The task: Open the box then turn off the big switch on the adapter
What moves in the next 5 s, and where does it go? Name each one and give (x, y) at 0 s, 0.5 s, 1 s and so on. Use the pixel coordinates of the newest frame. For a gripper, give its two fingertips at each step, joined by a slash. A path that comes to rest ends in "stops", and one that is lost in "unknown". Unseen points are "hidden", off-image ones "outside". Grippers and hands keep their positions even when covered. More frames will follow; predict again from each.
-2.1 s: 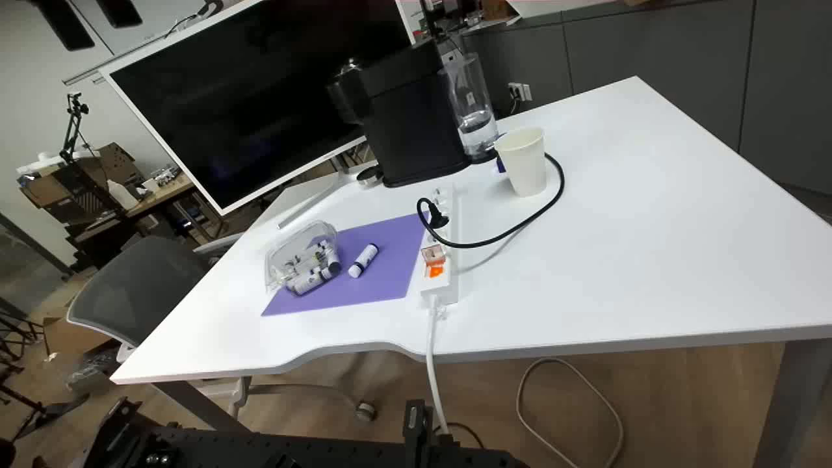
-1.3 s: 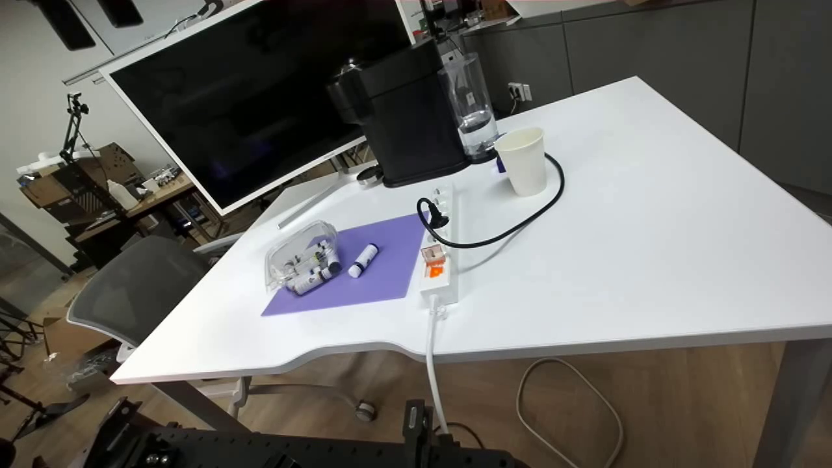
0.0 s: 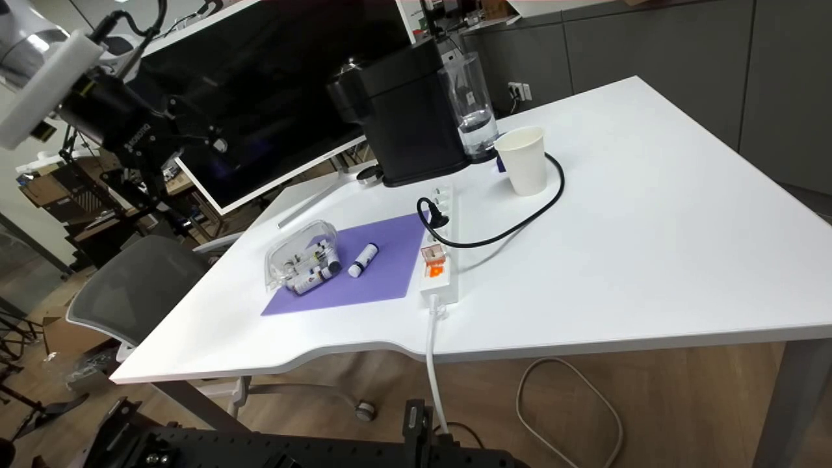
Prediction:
gripper: (236, 168)/(194, 213) (238, 161)/(200, 209) (257, 181)/(230, 229) (273, 215)/(244, 258) (270, 230)/(241, 272) (278, 248)/(248, 290) (290, 252)/(263, 293) (297, 253)/(271, 293) (295, 251)/(270, 291) (286, 243)/(263, 282) (285, 238)/(262, 278)

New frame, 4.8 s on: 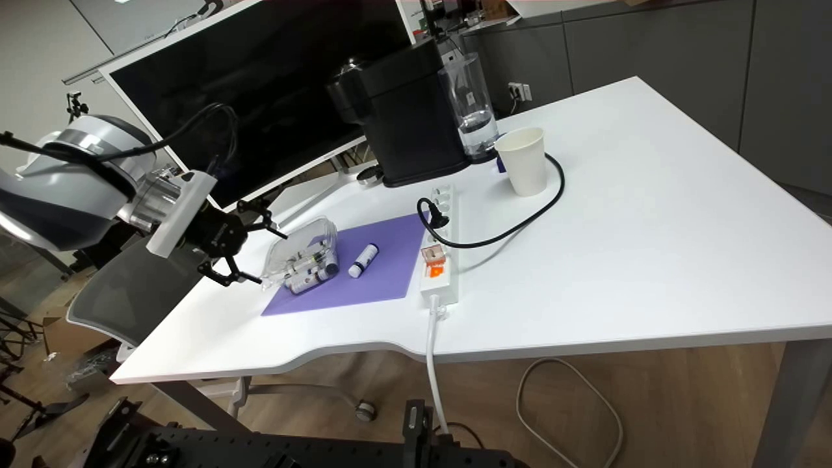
clear plastic box with hinged lid: (300, 255) (299, 254) (299, 249) (308, 248) (321, 248) (333, 247) stops
gripper: (285, 240)/(261, 280) (288, 233)/(267, 273) (294, 213)/(277, 254) (295, 182)/(281, 224) (301, 146)/(289, 190) (303, 131)/(285, 176) (299, 166)/(258, 205) (323, 119)/(274, 159) (351, 123)/(334, 138) (372, 168)/(371, 168) (371, 176)/(371, 176)

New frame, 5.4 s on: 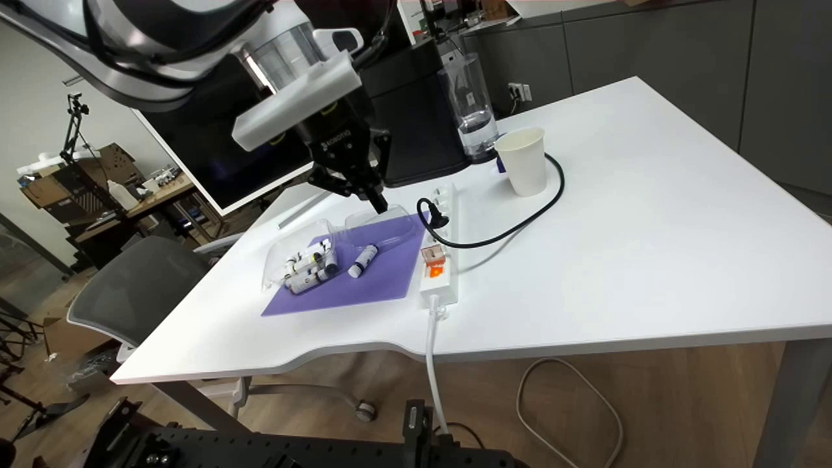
gripper: (385, 208)/(385, 208) (409, 230)/(409, 230) (426, 239)/(425, 239) (425, 243)/(424, 243) (422, 254)/(422, 254) (425, 257)/(425, 258) (428, 263)/(428, 263) (435, 265)/(434, 265) stops

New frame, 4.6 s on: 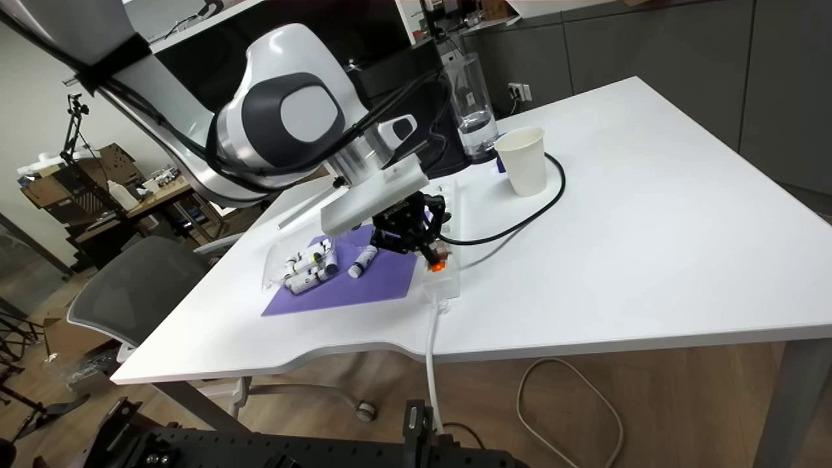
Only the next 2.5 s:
gripper: (437, 260)/(437, 260) (437, 261)/(436, 261) (435, 268)/(434, 268) (434, 268)/(434, 268) (409, 234)/(409, 234) (376, 166)/(351, 186)

